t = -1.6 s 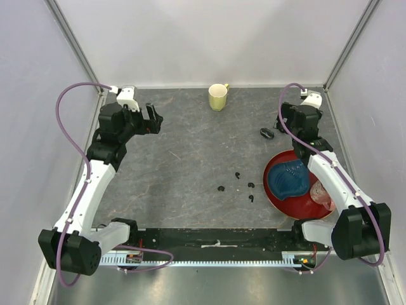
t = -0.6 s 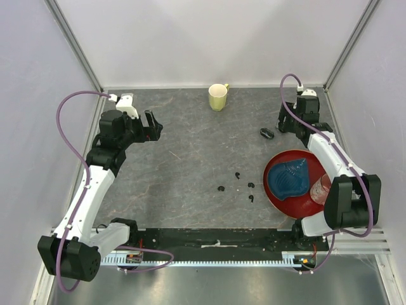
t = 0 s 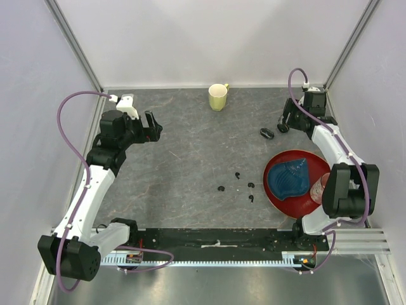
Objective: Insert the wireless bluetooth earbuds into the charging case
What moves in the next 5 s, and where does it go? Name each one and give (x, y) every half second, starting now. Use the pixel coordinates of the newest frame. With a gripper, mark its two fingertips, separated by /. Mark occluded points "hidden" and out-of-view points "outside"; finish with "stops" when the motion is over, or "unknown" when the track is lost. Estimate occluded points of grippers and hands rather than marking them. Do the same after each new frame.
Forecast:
black gold-rimmed charging case: (283, 127) (283, 127) (283, 127) (283, 127) (283, 127) (283, 127) (283, 127) (283, 127) (283, 127) (283, 127) (279, 119)
robot's left gripper: (141, 128)/(161, 127) (141, 134)/(160, 134) (142, 132)/(162, 131) (144, 136)/(163, 136) (145, 137)/(164, 137) (145, 137)/(165, 137) (146, 137)/(165, 137) stops
robot's right gripper: (281, 120)/(296, 124) (281, 112)/(297, 118) (281, 121)/(296, 125) (281, 128)/(297, 128) (280, 126)/(295, 124) (278, 129)/(289, 126) (278, 129)/(289, 126) (278, 129)/(290, 126) (278, 130)/(290, 127) stops

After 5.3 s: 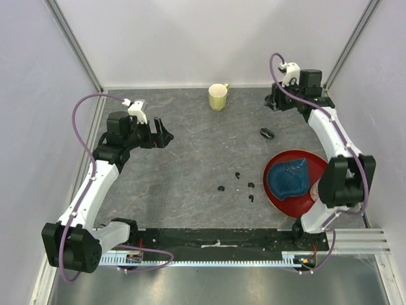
black gold-rimmed charging case: (270, 100) (240, 125) (218, 146) (211, 156) (207, 160) (207, 160) (207, 160) (207, 159) (205, 158) (196, 150) (185, 148)
robot's left gripper: (155, 136)/(172, 136) (174, 137)/(185, 135) (189, 142)/(199, 140) (198, 152)/(207, 150) (205, 157)/(213, 156) (208, 159)/(213, 158) (209, 160)/(214, 158) (210, 161)/(213, 160) (210, 160)/(213, 159) (200, 153)/(203, 153) (184, 146)/(187, 148)
robot's right gripper: (267, 104)/(275, 102) (236, 131)/(242, 125) (216, 156)/(220, 148) (210, 162)/(214, 154) (208, 165)/(212, 157) (208, 165)/(212, 156) (207, 165)/(212, 156) (208, 165)/(212, 156) (206, 167)/(215, 151) (216, 161)/(232, 144) (212, 141)/(225, 142)

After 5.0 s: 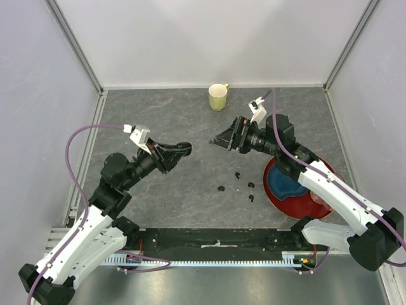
black gold-rimmed charging case: (184, 149) (187, 147) (192, 149) stops
robot's left gripper: (183, 147)/(187, 149) (186, 145)/(190, 148) (190, 146)/(193, 151) (191, 149)/(194, 153) (192, 150)/(195, 155) (192, 150)/(195, 154) (192, 148)/(194, 153) (191, 147)/(196, 155) (192, 146)/(197, 155) stops
robot's right gripper: (211, 140)/(223, 142) (200, 140)/(203, 153) (191, 146)/(192, 161) (192, 147)/(192, 159) (193, 147)/(192, 157) (193, 146)/(192, 157) (192, 146)/(191, 155) stops

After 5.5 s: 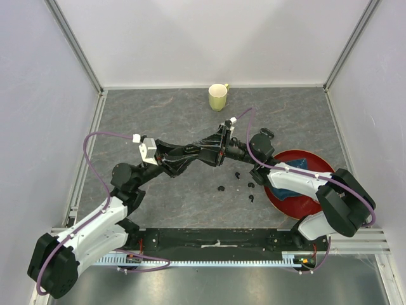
robot's left gripper: (195, 147)/(198, 154) (196, 148)/(198, 153) (196, 148)/(199, 153) (197, 147)/(200, 155) (197, 148)/(200, 155) (197, 146)/(200, 153) (198, 147)/(201, 153) (199, 148)/(201, 152) (195, 150)/(197, 155) (201, 156)/(202, 161) (200, 156)/(202, 161)
robot's right gripper: (193, 145)/(191, 154) (193, 145)/(191, 154) (192, 146)/(191, 155) (192, 146)/(191, 155) (193, 145)/(191, 154) (193, 146)/(191, 154) (193, 145)/(191, 154) (193, 145)/(191, 154) (196, 140)/(200, 149) (197, 151)/(210, 146) (196, 158)/(211, 153)

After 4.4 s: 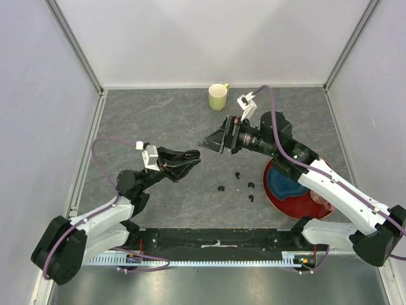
robot's right gripper: (199, 143)/(211, 140) (196, 158)/(211, 152) (196, 159)/(211, 153) (196, 148)/(210, 146) (196, 150)/(206, 153) (194, 153)/(199, 157) (192, 154)/(194, 157) (190, 155)/(193, 160) (191, 156)/(193, 159) (192, 156)/(195, 159) (200, 148)/(206, 153)

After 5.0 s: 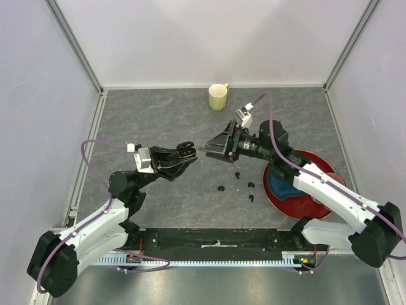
black gold-rimmed charging case: (187, 151) (180, 157) (180, 162) (182, 164) stops
robot's left gripper: (194, 151)/(196, 156) (187, 156)/(190, 162) (188, 161)/(191, 167) (190, 164)/(192, 170) stops
robot's right gripper: (200, 148)/(207, 153) (233, 151)/(245, 154) (243, 177)/(253, 179) (248, 190)/(261, 192) (249, 192)/(260, 194) (248, 195)/(256, 196) stops

